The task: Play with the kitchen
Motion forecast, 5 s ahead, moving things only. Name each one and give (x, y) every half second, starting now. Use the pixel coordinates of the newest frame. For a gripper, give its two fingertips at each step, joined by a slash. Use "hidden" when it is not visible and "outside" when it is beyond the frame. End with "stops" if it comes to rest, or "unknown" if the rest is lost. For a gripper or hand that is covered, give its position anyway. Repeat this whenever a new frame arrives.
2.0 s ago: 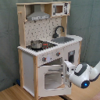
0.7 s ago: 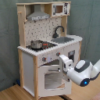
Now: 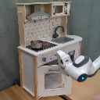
gripper: (56, 55)/(57, 63) (55, 51)/(58, 59) (55, 49)/(59, 56) (55, 47)/(60, 54) (56, 47)/(62, 53) (57, 46)/(64, 52) (58, 45)/(65, 50) (59, 46)/(67, 50) (61, 49)/(69, 52) (61, 51)/(69, 54) (60, 53)/(68, 55)

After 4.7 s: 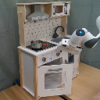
gripper: (61, 52)/(69, 55) (60, 53)/(68, 55) (59, 55)/(67, 57) (58, 58)/(66, 59) (57, 61)/(65, 62) (57, 64)/(65, 65) (58, 65)/(65, 66) (62, 66)/(62, 66) (63, 69)/(63, 69) (65, 72)/(65, 72) (66, 73)/(66, 73)

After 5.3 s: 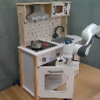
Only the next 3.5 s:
white oven door with window: (56, 82) (56, 84) (56, 85) (56, 86) stops
gripper: (66, 74)/(66, 74) (67, 75)/(67, 75) (68, 77)/(68, 77) (69, 78)/(69, 78) (71, 77)/(72, 77) (68, 75)/(78, 77) (70, 73)/(80, 76) (71, 71)/(81, 74)

